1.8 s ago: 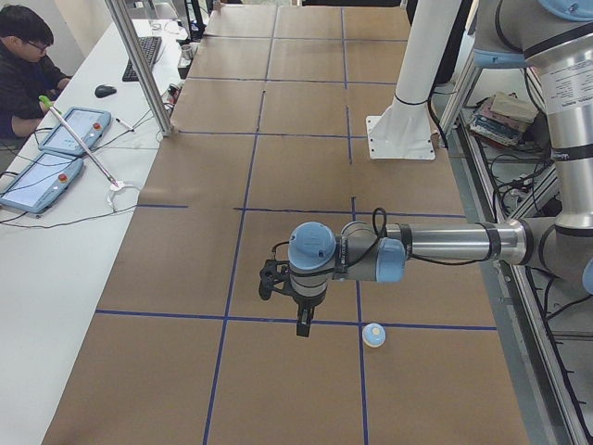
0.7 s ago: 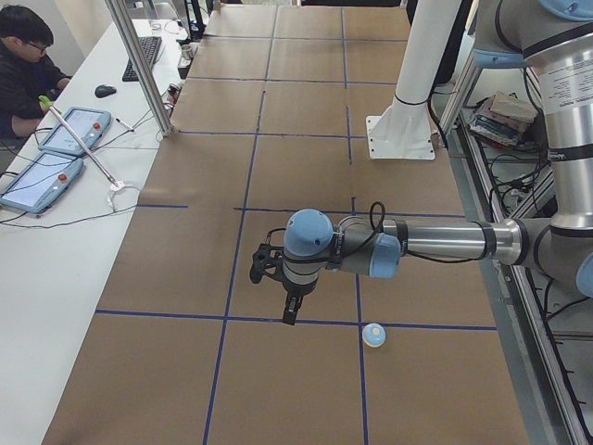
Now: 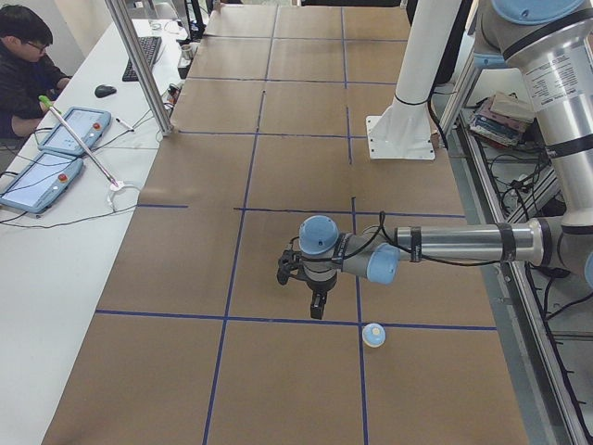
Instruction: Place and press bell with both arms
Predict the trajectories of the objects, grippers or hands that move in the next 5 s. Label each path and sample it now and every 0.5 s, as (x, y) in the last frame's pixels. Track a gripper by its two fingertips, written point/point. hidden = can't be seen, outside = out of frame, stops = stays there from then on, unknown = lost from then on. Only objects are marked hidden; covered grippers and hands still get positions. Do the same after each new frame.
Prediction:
small blue bell: (373, 335) (373, 335) (373, 335) (373, 335) (373, 334) (370, 332) (368, 330) (335, 297) (298, 260) (276, 214) (265, 168)
robot's left gripper: (319, 314)/(325, 285) (351, 335)/(357, 306) (365, 341)/(373, 313) (372, 346)/(380, 318) (368, 348)/(376, 321) (369, 348)/(374, 329) (362, 338)/(369, 320) (330, 305)/(338, 287) (292, 270)/(299, 253) (264, 222)/(270, 207) (262, 177)/(265, 165)

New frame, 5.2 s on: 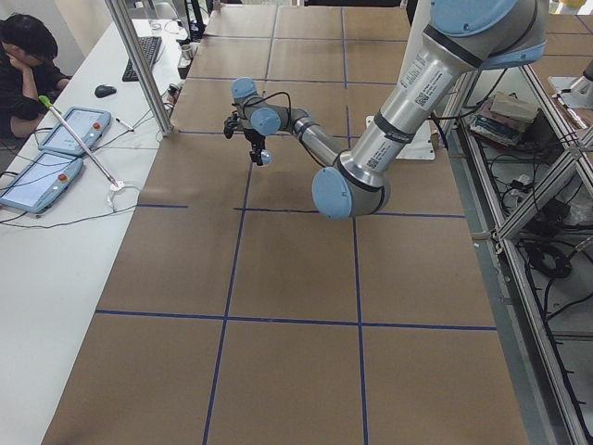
small blue bell: (263, 157) (261, 140) (259, 130) stops
robot's left gripper: (261, 166)/(264, 154) (257, 143)/(258, 132) (259, 136)/(260, 126) (259, 137)/(261, 123) (254, 132)/(257, 118) (249, 163)/(256, 148) (243, 214)/(254, 194) (248, 269)/(258, 242) (273, 308)/(281, 277) (277, 309)/(284, 277) (278, 310)/(284, 279)
robot's right gripper: (307, 9)/(306, 2) (307, 9)/(306, 2) (307, 9)/(306, 2) (307, 9)/(306, 2) (306, 9)/(305, 2) (303, 14)/(301, 7) (290, 27)/(287, 21) (281, 53)/(278, 46) (278, 86)/(277, 77) (267, 118)/(269, 107) (260, 124)/(261, 118)

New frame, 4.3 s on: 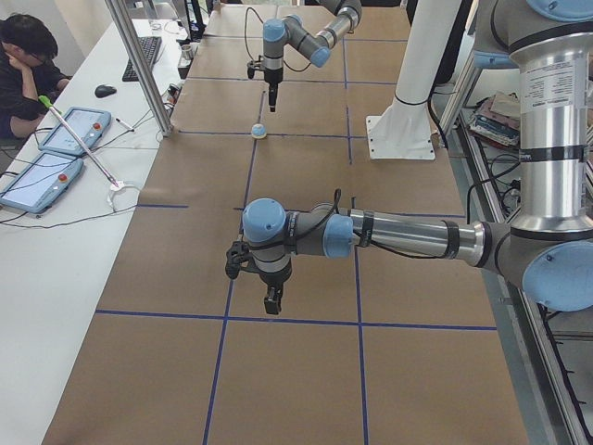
robot's left gripper: (277, 309)/(283, 278) (278, 310)/(284, 278) (278, 310)/(284, 279) (278, 310)/(284, 279) (278, 311)/(284, 279) (279, 311)/(285, 279) (281, 313)/(286, 282) (283, 318)/(288, 286) stops
robot's right gripper: (271, 110)/(272, 99) (262, 125)/(264, 115) (257, 121)/(257, 121) (254, 123)/(254, 123) (255, 124)/(255, 124) (252, 123)/(252, 123) (245, 113)/(245, 112) (241, 81)/(242, 72) (262, 38)/(258, 28) (295, 17)/(292, 8) (305, 9)/(305, 0)

